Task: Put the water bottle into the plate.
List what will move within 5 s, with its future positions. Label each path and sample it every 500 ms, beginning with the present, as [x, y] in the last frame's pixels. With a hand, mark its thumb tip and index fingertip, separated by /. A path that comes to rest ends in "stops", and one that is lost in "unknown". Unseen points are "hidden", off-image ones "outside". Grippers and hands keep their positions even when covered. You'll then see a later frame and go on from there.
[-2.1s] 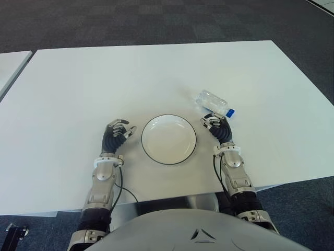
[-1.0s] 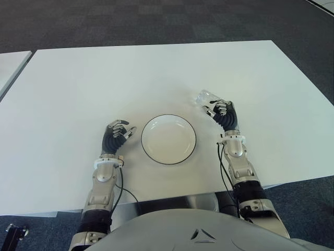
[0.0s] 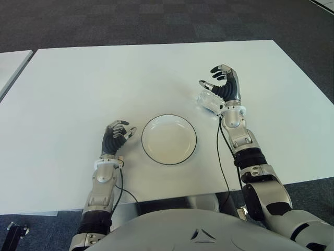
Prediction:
clear water bottle with blue cap: [214, 104] [214, 104] [214, 104] [214, 104] [216, 105] [218, 104] [220, 104] [221, 104] [223, 104] [225, 104] [226, 103]
right robot hand: [200, 82]/[211, 72] [193, 86]/[209, 64] [196, 92]/[210, 81] [200, 95]/[215, 86] [202, 97]/[218, 88] [202, 101]/[222, 89] [205, 104]/[225, 89] [207, 106]/[227, 91] [210, 107]/[226, 95] [212, 106]/[229, 96] [213, 104]/[230, 96]

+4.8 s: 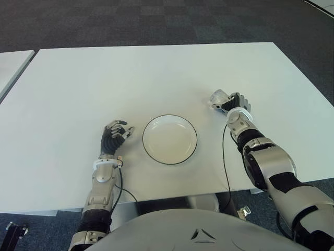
clear water bottle with blue cap: [225, 104] [229, 101] [234, 99] [230, 97] [223, 89] [209, 84] [189, 93] [172, 118] [168, 136] [170, 146] [173, 146]
right robot hand: [212, 106]/[229, 96] [215, 100]/[230, 96] [223, 93]/[235, 95] [219, 90]/[233, 93] [208, 87]/[230, 81] [191, 90]/[215, 73] [170, 104]/[192, 79] [160, 133]/[167, 104] [163, 153]/[159, 125] [169, 162]/[161, 134] [171, 164]/[163, 135]

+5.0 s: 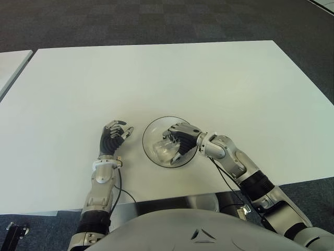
right robot hand: [171, 164]/[163, 135] [172, 163]/[164, 135] [169, 158]/[154, 128] [164, 154]/[154, 121] [160, 147]/[155, 111] [164, 135]/[167, 94] [184, 121]/[202, 80] [196, 115]/[210, 94] [199, 111]/[208, 102] [199, 113]/[206, 107] [200, 115]/[206, 111]

